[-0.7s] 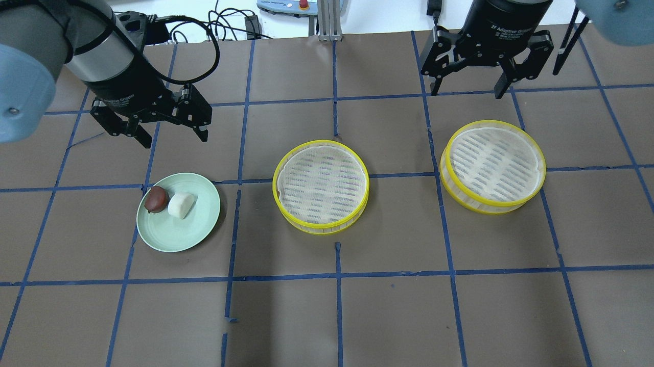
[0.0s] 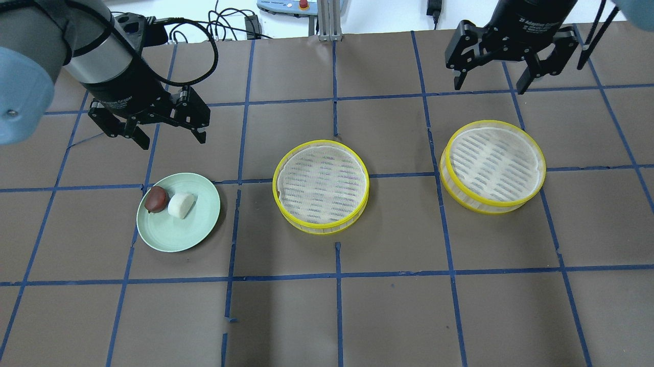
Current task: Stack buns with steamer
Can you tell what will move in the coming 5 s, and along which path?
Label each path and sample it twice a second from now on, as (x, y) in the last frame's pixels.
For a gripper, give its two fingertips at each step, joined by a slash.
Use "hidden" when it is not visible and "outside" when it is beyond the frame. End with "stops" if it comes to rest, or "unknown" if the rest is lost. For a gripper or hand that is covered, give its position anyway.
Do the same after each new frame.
white bun: (181, 205) (181, 205) (181, 205) (184, 201) (188, 196) (243, 174) (306, 169) (306, 172) (306, 172) (306, 172) hidden
yellow-rimmed steamer tray: (493, 166) (493, 166) (493, 166) (493, 166) (493, 166) (492, 166) (493, 163) (491, 153) (454, 146) (368, 147) (327, 166)
robot's left gripper: (147, 146)/(199, 140) (157, 165)/(203, 160) (162, 197)/(201, 197) (161, 207)/(195, 208) (179, 201)/(186, 201) (242, 172)/(245, 172) (317, 169)/(320, 168) (303, 171)/(333, 164) (273, 158)/(312, 155) (178, 149)/(217, 153) (143, 178)/(179, 183)
robot's right gripper: (458, 86)/(516, 91) (503, 91)/(557, 93) (528, 134)/(572, 130) (526, 156)/(560, 153) (526, 161)/(545, 159) (528, 162)/(540, 161) (535, 159)/(538, 159) (542, 149)/(545, 149) (500, 137)/(503, 137) (417, 145)/(420, 145) (376, 167)/(380, 168)

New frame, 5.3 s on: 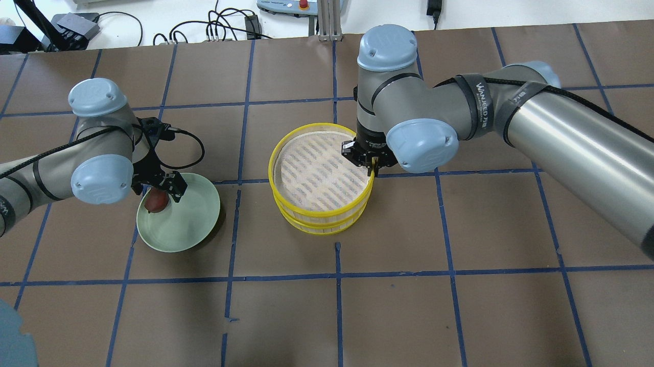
brown bun: (156, 199) (156, 199) (157, 198) (155, 174) (168, 149) (206, 138) (267, 141) (279, 152) (292, 163) (299, 170) (299, 170)
robot's left gripper: (140, 194)/(176, 201) (143, 205)/(175, 211) (148, 201)/(161, 203) (146, 176)/(152, 177) (168, 150)/(172, 150) (225, 131)/(229, 130) (271, 144)/(275, 143) (307, 154)/(315, 152) (292, 157)/(333, 147) (201, 107)/(245, 110) (98, 91)/(150, 101)
robot's right gripper: (370, 174)/(374, 174) (369, 178)/(372, 178) (369, 179)/(372, 180) (368, 177)/(371, 177) (366, 178)/(370, 178) (354, 169)/(390, 171) (398, 139)/(445, 143) (436, 118)/(494, 120) (445, 129)/(507, 130) stops

